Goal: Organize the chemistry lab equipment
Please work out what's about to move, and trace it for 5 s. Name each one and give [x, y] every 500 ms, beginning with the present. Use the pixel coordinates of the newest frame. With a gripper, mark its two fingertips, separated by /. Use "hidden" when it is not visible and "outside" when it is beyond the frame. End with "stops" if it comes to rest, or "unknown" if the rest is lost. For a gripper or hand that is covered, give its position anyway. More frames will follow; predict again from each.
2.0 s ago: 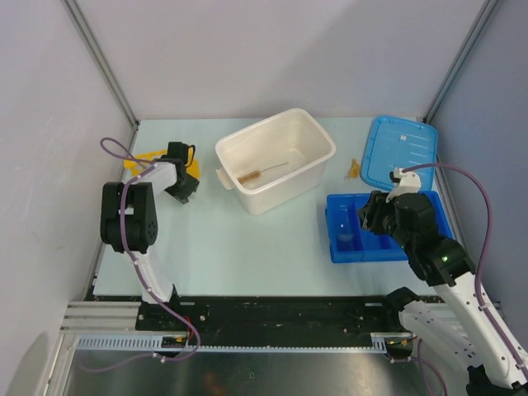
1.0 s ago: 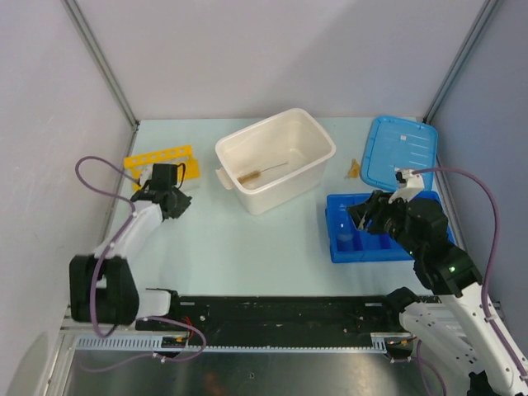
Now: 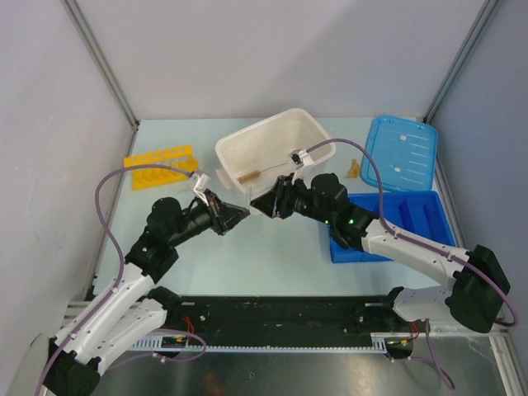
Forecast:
clear glass test tube: [248, 199] [250, 200] [254, 201] [254, 205] [251, 209] [250, 210] [249, 210] [248, 210] hidden hidden hidden
robot's left gripper: [247, 210]/[249, 211] [249, 210]/[250, 211] [240, 208]/[252, 215] [239, 189]/[249, 192] [240, 197]/[251, 200] [243, 199]/[250, 202] [245, 204]/[253, 207] [247, 205]/[252, 207] [244, 201]/[246, 201] [185, 157]/[188, 157] [151, 143]/[153, 142]
robot's right gripper: [252, 202]/[258, 200] [245, 198]/[248, 197] [255, 198]/[257, 196] [249, 214]/[251, 211] [248, 217]/[250, 214] [248, 217]/[250, 215] [248, 214]/[250, 212] [246, 216]/[248, 214] [242, 221]/[254, 209] [266, 219]/[289, 200] [303, 222]/[326, 205]

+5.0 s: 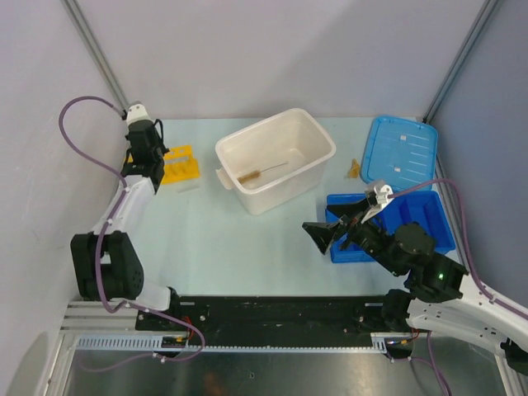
robot's left gripper: [150, 143]/[152, 142] [153, 145]/[155, 144] [157, 151]/[159, 150] [159, 155]/[161, 154] [158, 157]/[167, 153] [149, 158]/[164, 146] [170, 188]/[173, 181] [178, 191]/[180, 184] [179, 193]/[181, 186] stops
robot's right gripper: [303, 223]/[326, 206] [301, 225]/[324, 209] [300, 225]/[324, 209] [301, 223]/[325, 208] [302, 222]/[326, 208] [303, 221]/[328, 208] [311, 223]/[335, 210] [316, 223]/[340, 211] stops

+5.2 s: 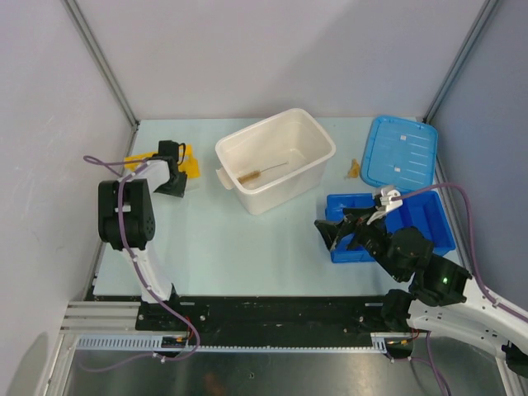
clear glass test tube: [188, 188] [189, 189] [189, 200] [197, 216] [213, 221] [258, 219] [264, 221] [268, 223] stops
robot's left gripper: [182, 195]/[183, 188] [183, 196]/[184, 190] [182, 205]/[183, 200] [190, 222]/[192, 218] [206, 216]/[208, 215] [255, 208]/[257, 208] [269, 211]/[270, 211] [267, 212]/[275, 216] [264, 210]/[272, 215] [268, 218]/[272, 220] [263, 208]/[264, 209]
robot's right gripper: [316, 220]/[342, 209] [315, 216]/[342, 206] [315, 216]/[341, 206] [318, 218]/[343, 210] [301, 224]/[325, 215] [269, 231]/[284, 221] [262, 231]/[270, 225] [267, 229]/[269, 227] [268, 237]/[270, 235] [267, 239]/[269, 237] [265, 245]/[283, 225]

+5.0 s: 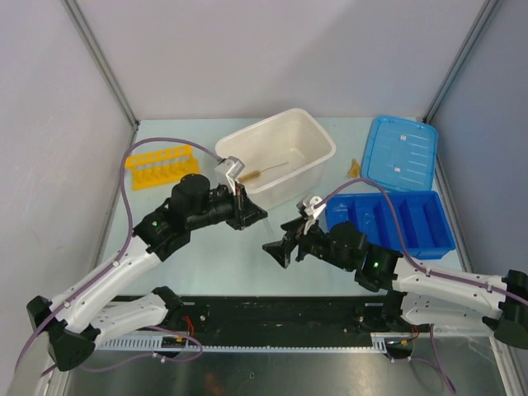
clear glass test tube: [268, 225] hidden hidden hidden hidden hidden hidden hidden [153, 167] hidden [153, 167]
robot's left gripper: [265, 211]/[266, 212] [197, 147]/[199, 146] [140, 142]/[142, 141] [145, 146]/[146, 145] [144, 147]/[146, 146] [146, 151]/[148, 151] [147, 155]/[149, 154] [145, 161]/[158, 156] [164, 140]/[186, 130] [203, 168]/[226, 173] [207, 186]/[232, 196]
robot's right gripper: [264, 245]/[281, 226] [305, 232]/[326, 213] [318, 232]/[340, 215] [307, 233]/[331, 216] [307, 230]/[331, 214] [309, 230]/[333, 214] [311, 229]/[335, 213] [312, 227]/[337, 213] [313, 212]/[341, 207] [340, 166]/[366, 171] [363, 157]/[370, 159]

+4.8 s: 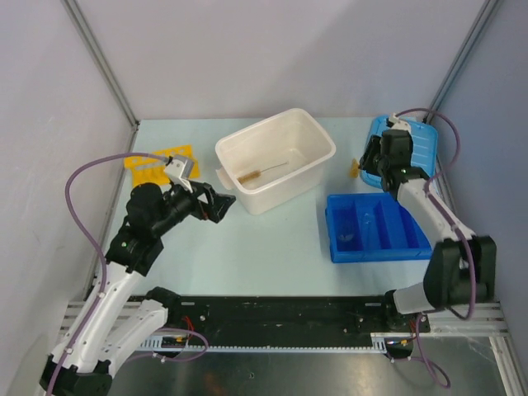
amber rubber tubing: [354, 169] [354, 169] [354, 169] [353, 168] [351, 161] [347, 140] [323, 122] [283, 146] [270, 168] [281, 170] [281, 170]
robot's left gripper: [210, 186]/[234, 196] [201, 186]/[228, 194] [200, 186]/[226, 194] [200, 186]/[226, 194] [199, 186]/[226, 194] [198, 185]/[225, 193] [198, 185]/[225, 193] [198, 186]/[225, 193] [198, 186]/[225, 193] [193, 185]/[221, 190] [179, 186]/[208, 185]
robot's right gripper: [363, 160]/[373, 163] [358, 150]/[365, 151] [353, 159]/[362, 160] [352, 161]/[360, 161] [352, 159]/[352, 159] [357, 126]/[357, 126] [340, 94]/[340, 94] [275, 134]/[275, 134] [269, 153]/[270, 154] [270, 136]/[279, 137] [354, 121]/[365, 124]

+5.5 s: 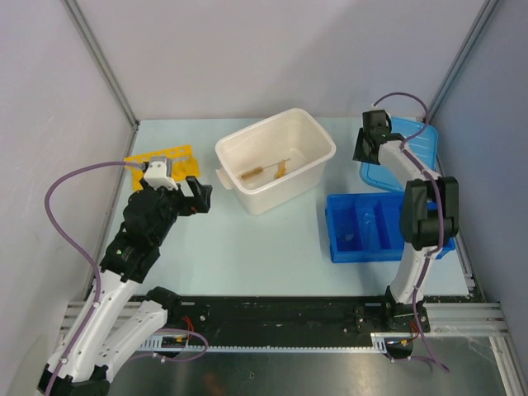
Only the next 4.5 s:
light blue plastic lid: [399, 153] [399, 153] [399, 153] [399, 153] [399, 142] [398, 128] [392, 104] [341, 105] [292, 135] [271, 159]
robot's left gripper: [180, 186]/[210, 186] [180, 186]/[209, 185] [180, 186]/[209, 185] [180, 186]/[209, 185] [182, 186]/[211, 186] [182, 186]/[211, 186] [190, 184]/[217, 187] [219, 156]/[239, 182] [246, 140]/[257, 172] [268, 152]/[269, 178]
robot's right gripper: [361, 159]/[371, 160] [363, 169]/[370, 170] [361, 167]/[367, 168] [363, 166]/[363, 166] [364, 165]/[364, 165] [370, 141]/[370, 141] [362, 124]/[362, 124] [329, 133]/[329, 133] [306, 178]/[306, 178] [292, 204]/[292, 204]

